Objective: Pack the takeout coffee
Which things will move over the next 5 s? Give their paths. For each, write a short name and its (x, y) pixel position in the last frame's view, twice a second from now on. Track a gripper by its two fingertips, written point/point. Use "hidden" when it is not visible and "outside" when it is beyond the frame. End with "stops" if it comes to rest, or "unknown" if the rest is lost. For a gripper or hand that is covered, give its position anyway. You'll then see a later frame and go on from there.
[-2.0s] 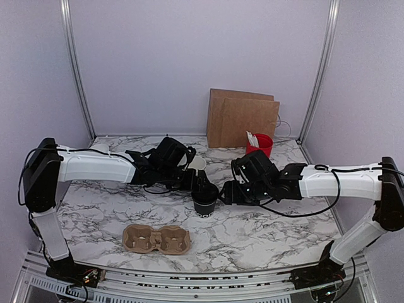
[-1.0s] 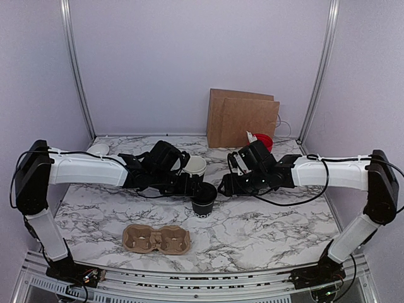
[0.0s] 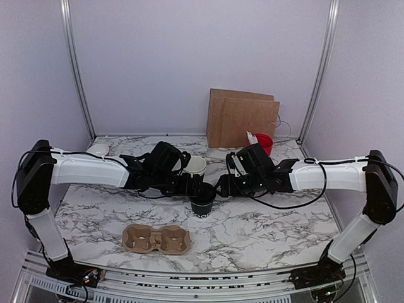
robot's right gripper: (215, 191)/(229, 191) (214, 193)/(227, 195) (214, 193)/(229, 193) (212, 199)/(227, 198) (219, 213)/(233, 212) (210, 192)/(224, 192) (209, 191)/(223, 192) (210, 188)/(223, 189) stops

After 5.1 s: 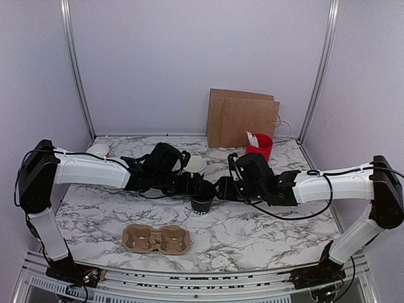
robot's left gripper: (186, 190)/(206, 189) (186, 190)/(206, 189) (185, 190)/(205, 189) (185, 190)/(205, 188) (184, 190)/(204, 188) (183, 190)/(203, 188) (183, 189)/(203, 189) (174, 182)/(194, 182) (163, 185)/(185, 185) (163, 187)/(185, 187) (168, 184)/(190, 185)
robot's right gripper: (213, 188)/(223, 190) (215, 188)/(225, 190) (213, 192)/(223, 193) (213, 193)/(222, 194) (212, 195)/(221, 197) (210, 190)/(221, 191) (207, 178)/(217, 179) (217, 189)/(228, 189) (216, 198)/(226, 198) (213, 195)/(223, 195) (211, 197)/(221, 196)

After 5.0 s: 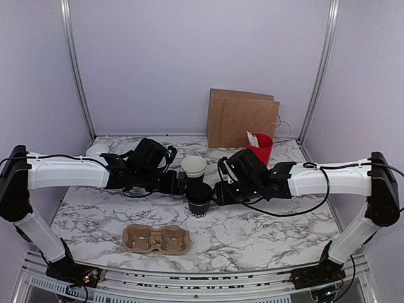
black coffee cup with lid: (199, 200) (198, 200) (195, 200) (193, 201) (194, 201) (194, 201) (193, 201) (190, 201) (187, 200) stops
robot's left gripper: (169, 185)/(191, 186) (177, 191)/(198, 193) (178, 191)/(199, 193) (178, 190)/(199, 191) (178, 190)/(199, 191) (178, 190)/(199, 191) (178, 190)/(199, 191) (175, 188)/(197, 188) (170, 186)/(192, 188) stops
robot's right gripper: (211, 197)/(221, 196) (209, 195)/(219, 195) (208, 194)/(218, 194) (205, 191)/(214, 191) (205, 187)/(216, 187) (207, 190)/(218, 190) (205, 194)/(215, 194) (201, 191)/(211, 190) (197, 185)/(207, 184) (199, 185)/(208, 183) (201, 192)/(210, 191)

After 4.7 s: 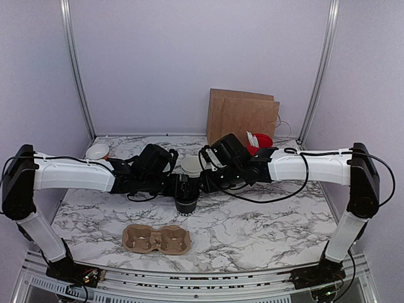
black coffee cup with lid: (187, 199) (186, 199) (186, 199) (185, 200) (181, 200) (179, 201) (182, 201) (188, 203) stops
robot's left gripper: (170, 187)/(192, 188) (170, 189)/(192, 189) (169, 190)/(191, 189) (169, 189)/(190, 188) (164, 188)/(186, 188) (161, 187)/(184, 186) (166, 198)/(186, 194) (175, 198)/(195, 192) (168, 195)/(189, 191) stops
robot's right gripper: (198, 185)/(208, 184) (201, 194)/(210, 192) (199, 190)/(208, 189) (196, 191)/(204, 191) (189, 187)/(197, 185) (190, 183)/(198, 181) (198, 182)/(207, 180) (206, 186)/(214, 184) (204, 193)/(213, 192) (200, 195)/(208, 193) (199, 192)/(208, 191)

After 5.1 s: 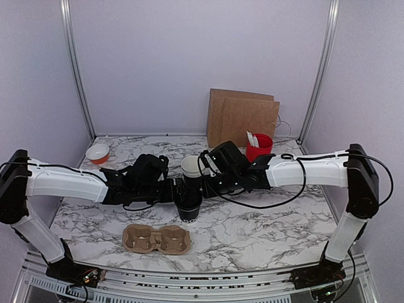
black coffee cup with lid: (188, 205) (187, 204) (187, 204) (187, 204) (187, 204) (186, 209) (183, 211) stops
robot's left gripper: (167, 194)/(188, 191) (165, 193)/(186, 190) (166, 195)/(188, 193) (167, 195)/(188, 193) (167, 195)/(188, 193) (167, 196)/(188, 193) (165, 197)/(186, 195) (163, 198)/(184, 198) stops
robot's right gripper: (198, 189)/(207, 188) (198, 183)/(207, 181) (203, 186)/(212, 184) (210, 217)/(218, 214) (199, 188)/(207, 187) (197, 197)/(205, 196) (195, 194)/(203, 193) (196, 198)/(205, 196) (194, 203)/(202, 201) (194, 204)/(201, 202) (191, 206)/(198, 204)

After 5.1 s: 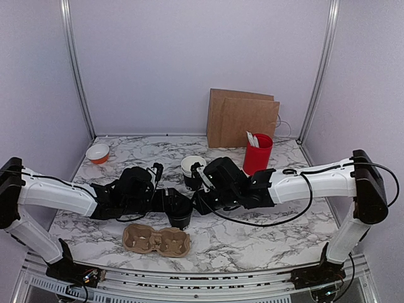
black coffee cup with lid: (179, 212) (177, 211) (178, 210) (177, 207) (172, 205) (172, 205) (180, 201) (187, 197) stops
robot's left gripper: (165, 200)/(184, 200) (164, 199)/(182, 198) (163, 196)/(183, 196) (167, 192)/(187, 193) (161, 188)/(181, 188) (153, 193)/(173, 190) (159, 206)/(176, 201) (176, 199)/(191, 193) (169, 193)/(187, 187) (170, 193)/(188, 187) (172, 193)/(190, 186)
robot's right gripper: (191, 206)/(196, 204) (189, 206)/(194, 205) (188, 200)/(194, 198) (189, 193)/(196, 191) (186, 190)/(193, 188) (185, 188)/(192, 186) (191, 183)/(199, 181) (197, 184)/(205, 182) (204, 184)/(212, 182) (203, 187)/(210, 184) (199, 190)/(207, 189)

